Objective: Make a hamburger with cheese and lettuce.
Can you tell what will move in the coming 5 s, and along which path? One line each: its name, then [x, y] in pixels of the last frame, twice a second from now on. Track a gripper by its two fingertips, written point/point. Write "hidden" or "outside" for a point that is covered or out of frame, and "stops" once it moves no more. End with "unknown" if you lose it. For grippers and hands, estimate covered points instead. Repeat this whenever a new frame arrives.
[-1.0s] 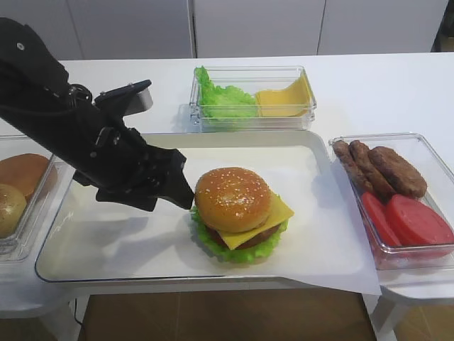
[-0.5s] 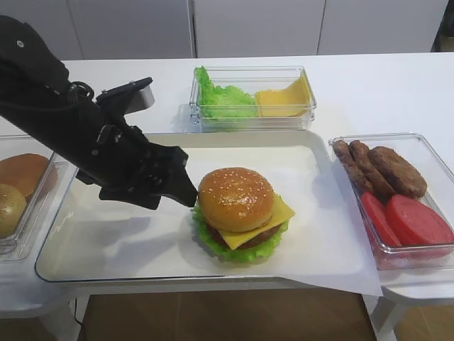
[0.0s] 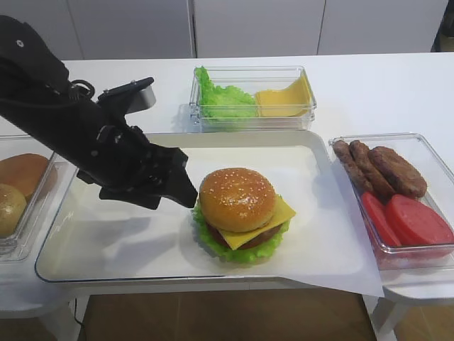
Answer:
robot's left gripper: [159, 204]/[190, 201] [138, 183]/[170, 184] [75, 154]/[111, 161] outside outside outside stops

